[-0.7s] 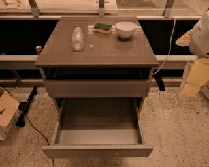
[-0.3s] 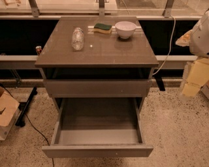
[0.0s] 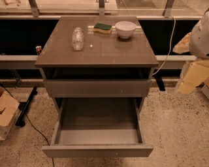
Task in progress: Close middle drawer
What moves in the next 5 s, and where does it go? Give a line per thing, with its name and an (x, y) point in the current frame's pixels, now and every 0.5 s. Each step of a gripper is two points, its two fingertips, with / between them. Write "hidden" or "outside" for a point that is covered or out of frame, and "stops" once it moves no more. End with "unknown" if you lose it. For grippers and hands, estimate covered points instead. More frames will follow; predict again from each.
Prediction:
robot gripper with yellow fingers: (178, 95)/(174, 51) (169, 96)/(167, 78) (164, 104)/(162, 97) (160, 112)/(158, 107) (158, 116)/(156, 111) (150, 125)/(149, 117) (143, 134)/(143, 129) (143, 137)/(142, 132) (141, 143)/(141, 139) (139, 149)/(139, 145) (137, 153)/(137, 149)

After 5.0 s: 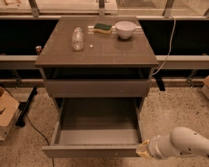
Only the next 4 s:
gray drawer: (98, 129) (98, 128) (98, 126) (98, 124) (98, 119) (98, 114) (98, 111) (99, 108) (99, 102)
robot gripper with yellow fingers: (137, 153)/(137, 149) (136, 153)/(136, 150) (135, 154)/(135, 151) (133, 152)/(133, 150) (129, 145)/(129, 143) (127, 138)/(127, 135) (124, 133)/(124, 131) (121, 128)/(121, 126) (115, 118)/(116, 116)

